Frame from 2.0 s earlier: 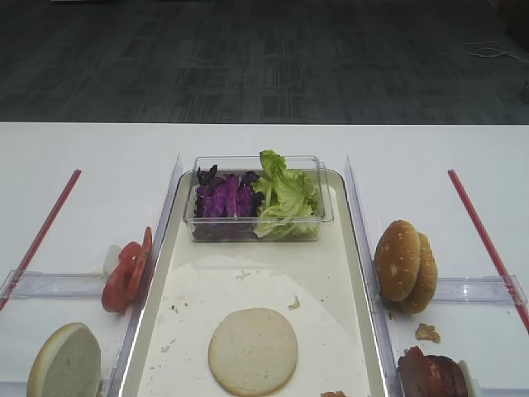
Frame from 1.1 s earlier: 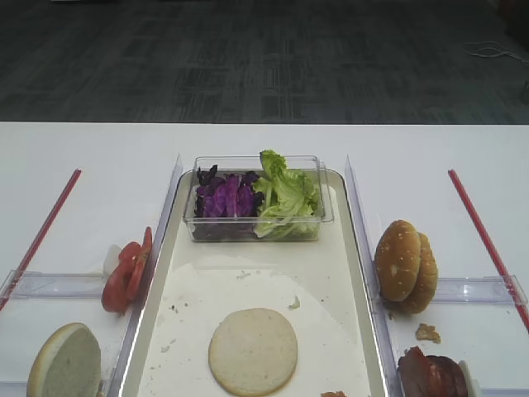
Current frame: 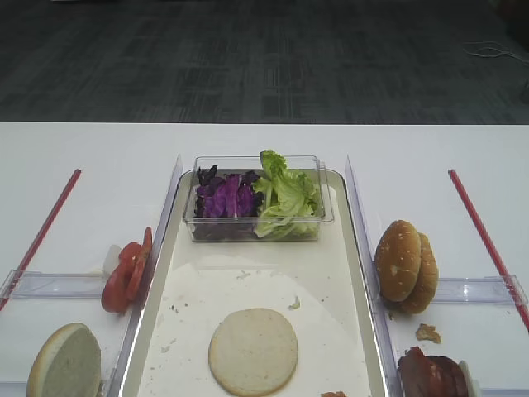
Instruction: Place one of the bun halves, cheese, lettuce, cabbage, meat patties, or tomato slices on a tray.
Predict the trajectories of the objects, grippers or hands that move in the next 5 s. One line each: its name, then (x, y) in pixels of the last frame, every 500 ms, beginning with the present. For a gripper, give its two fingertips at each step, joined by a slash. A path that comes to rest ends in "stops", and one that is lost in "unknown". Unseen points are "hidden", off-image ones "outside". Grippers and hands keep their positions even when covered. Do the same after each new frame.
robot's right gripper: outside outside outside outside outside (522, 146)/outside (489, 132)/(526, 132) (469, 136)/(503, 136) (456, 142)/(486, 142) (390, 139)/(419, 137) (336, 153)/(365, 149)

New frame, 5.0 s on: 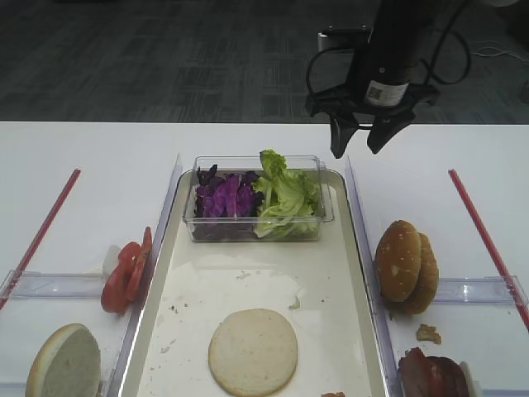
green lettuce leaf: (283, 190) (283, 190) (283, 190) (283, 191) (284, 191) (283, 192) (278, 176) (279, 183) (294, 235) (262, 304) (254, 328)
robot's right gripper: (340, 152)/(369, 148) (303, 166)/(332, 162) (277, 171)/(304, 168) (285, 174)/(309, 169) (287, 182)/(306, 179) (293, 181)/(295, 181) (290, 152)/(292, 152) (293, 155)/(295, 155) (298, 207)/(301, 206) (265, 279)/(267, 278) (247, 298)/(249, 297)

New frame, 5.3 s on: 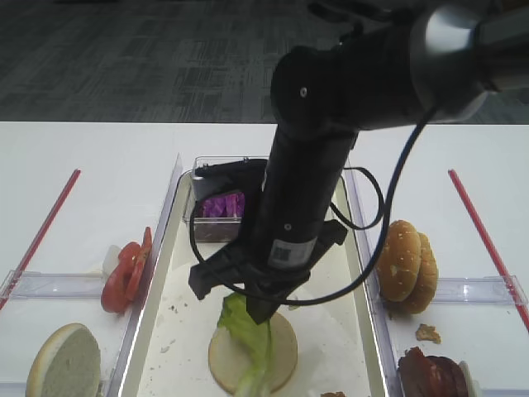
robot's right gripper: (253, 313)/(255, 311) (251, 316)/(254, 315) (246, 324)/(249, 323) (248, 315)/(250, 314) (238, 320)/(263, 306) (241, 323)/(276, 304) (247, 263)/(281, 245) (248, 249)/(282, 233) (339, 190)/(372, 186) (442, 164)/(477, 165) (482, 161)/(518, 163)

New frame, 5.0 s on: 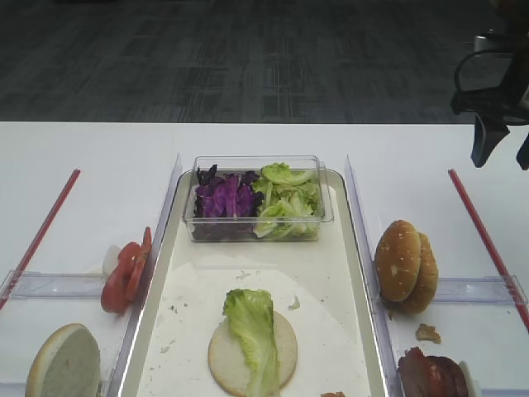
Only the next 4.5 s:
robot's right gripper: (482, 161)/(518, 163) (504, 197)/outside outside outside outside outside outside stops

